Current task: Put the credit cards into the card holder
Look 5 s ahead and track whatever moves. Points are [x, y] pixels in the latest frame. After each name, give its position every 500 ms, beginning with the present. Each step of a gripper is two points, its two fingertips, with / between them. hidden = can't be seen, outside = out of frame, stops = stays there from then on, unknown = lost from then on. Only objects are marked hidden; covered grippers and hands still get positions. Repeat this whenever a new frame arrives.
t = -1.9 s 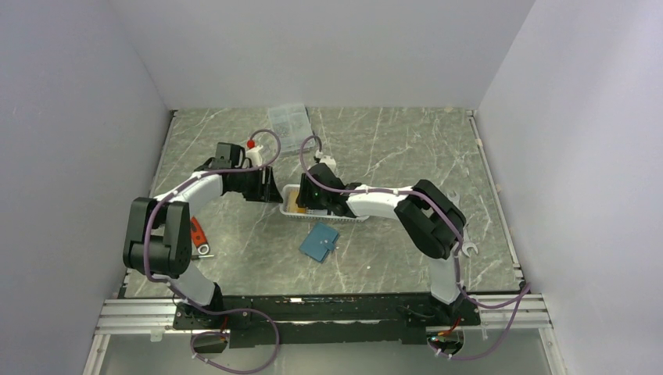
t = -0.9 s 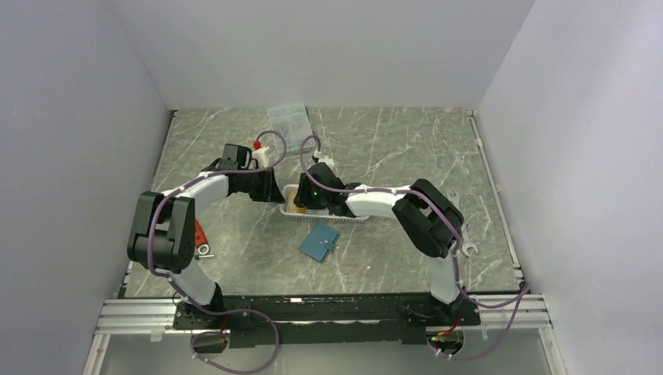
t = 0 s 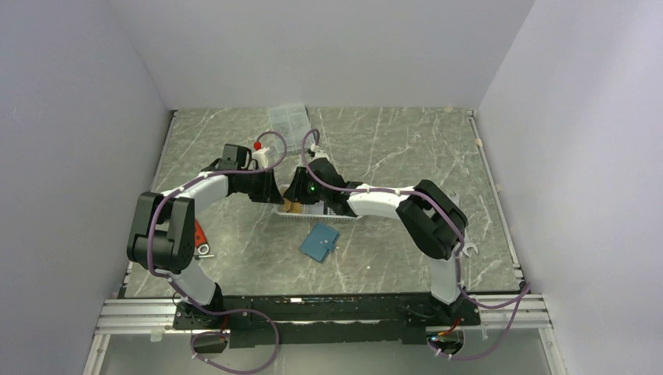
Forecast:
orange credit card: [292, 201] [293, 199] [294, 194] [288, 185] [284, 178] [283, 178] [283, 180] [285, 180] [286, 182] [288, 184] [292, 187]
robot's left gripper: [282, 201]/[284, 201] [278, 198]/[281, 198] [267, 181]/[281, 184] [272, 184]/[281, 186] [275, 182]/[277, 182] stops
robot's right gripper: [285, 195]/[292, 196] [289, 199]/[293, 200] [298, 194]/[298, 194] [287, 184]/[287, 184] [285, 178]/[285, 178] [284, 179]/[286, 180] [285, 181]/[285, 181] [286, 182]/[286, 182] [288, 184]/[288, 184] [289, 185]/[290, 185] [293, 189]/[293, 189]

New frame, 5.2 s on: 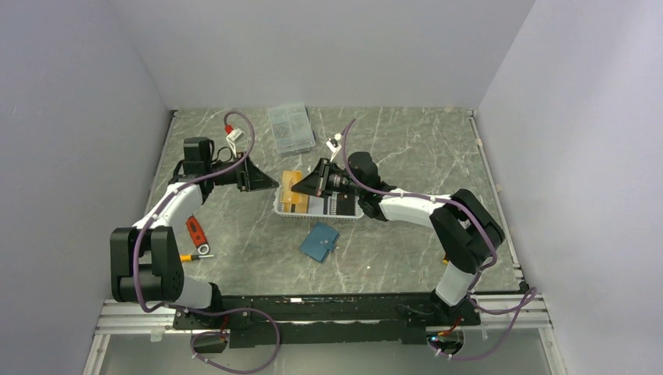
orange credit card: [292, 187] [290, 182] [288, 176] [287, 175] [287, 179] [287, 186] [286, 188] [282, 194] [275, 195] [274, 188] [273, 182]
orange credit card: hidden hidden hidden [289, 175] [290, 179] [291, 187] [291, 189] [293, 195] stops
robot's left gripper: [276, 184]/[278, 184] [279, 191]/[283, 193] [283, 190]/[285, 190] [280, 184]/[281, 183] [280, 182]/[281, 182] [277, 180]/[278, 180] [277, 185]/[277, 185] [275, 190]/[275, 190] [266, 189]/[266, 189] [259, 179]/[259, 179] [262, 177]/[262, 177]
robot's right gripper: [293, 188]/[293, 188] [290, 183]/[290, 183] [287, 178]/[288, 178] [286, 181]/[288, 181] [287, 184]/[289, 185] [291, 192]/[293, 193] [294, 193]/[295, 193] [296, 199]/[296, 199] [298, 199]/[299, 199] stops

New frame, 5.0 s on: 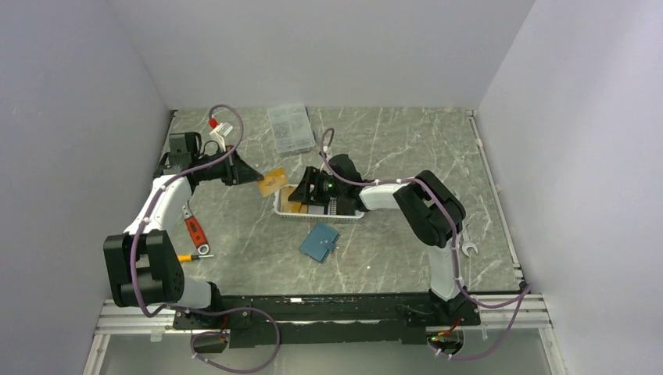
orange credit card: [272, 181] [268, 171] [270, 167] [268, 171] [275, 177] [284, 199] [295, 201] [297, 198] [298, 190] [301, 193] [322, 235]
robot's left gripper: [262, 176]/[262, 176] [255, 167]/[255, 167] [256, 165]/[256, 165] [257, 169]/[257, 169] [265, 177]/[265, 176] [277, 179]/[279, 180] [287, 195]/[287, 199] [292, 202]/[292, 203] [293, 195]/[293, 195] [293, 194]/[295, 195] [292, 214]/[299, 223]
robot's right gripper: [290, 199]/[302, 202] [288, 179]/[299, 180] [271, 180]/[279, 180] [270, 167]/[272, 168] [278, 172]/[278, 172] [286, 193]/[286, 193] [295, 196]/[295, 196] [296, 195]/[296, 195] [298, 197]/[301, 195] [302, 192]/[302, 192] [322, 238]/[322, 238]

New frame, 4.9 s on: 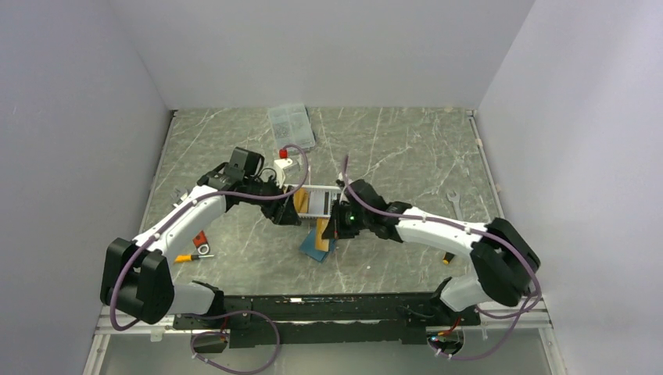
orange credit card: [322, 234] [320, 241] [329, 246] [338, 246] [341, 251] [341, 256] [342, 257] [342, 257] [342, 255] [344, 256] [350, 258]
robot's left gripper: [293, 213]/[301, 222] [288, 216]/[295, 227] [286, 217]/[293, 228] [286, 215]/[293, 227] [301, 227]/[309, 243] [309, 228]/[322, 253] [319, 230]/[333, 254] [318, 228]/[330, 252] [307, 219]/[319, 243] [297, 221]/[303, 230] [311, 241]/[311, 241]
robot's right gripper: [323, 236]/[324, 236] [321, 243]/[321, 243] [329, 247]/[329, 247] [340, 246]/[340, 246] [344, 252]/[344, 252] [346, 255]/[346, 255] [347, 257]/[347, 257] [346, 258]/[346, 258] [345, 258]/[345, 258] [345, 257]/[345, 257] [352, 258]/[352, 258]

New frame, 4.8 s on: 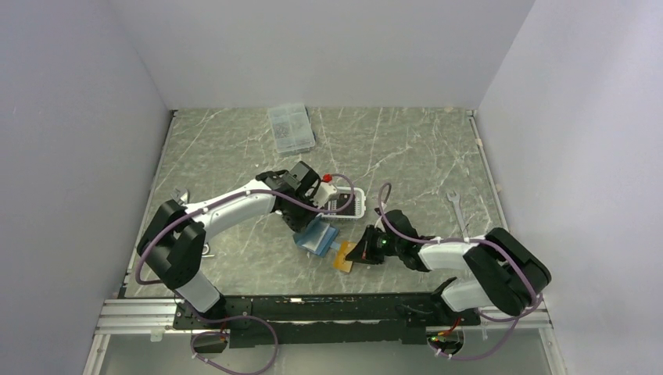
orange credit card: [345, 257] [352, 260] [353, 264] [348, 268] [340, 267] [332, 263] [325, 259] [319, 256] [318, 257] [328, 268] [334, 276]
blue card holder: [316, 237] [324, 249] [326, 256] [323, 257] [323, 257] [323, 256] [323, 255] [321, 254] [315, 252] [311, 251] [310, 251]
robot's left gripper: [304, 232]/[304, 232] [314, 248]/[314, 248] [314, 252]/[314, 252] [311, 247]/[311, 247] [311, 247]/[311, 247] [308, 246]/[313, 250] [305, 244]/[312, 250] [302, 242]/[310, 247] [295, 241]/[303, 245] stops
robot's right gripper: [348, 257]/[348, 257] [355, 258]/[355, 258] [353, 265]/[353, 265] [349, 271]/[349, 271] [334, 260]/[334, 260] [327, 259]/[327, 259] [325, 259]/[325, 259] [317, 254]/[318, 254] [318, 257]/[318, 257] [333, 274]/[333, 274] [334, 276]/[335, 276]

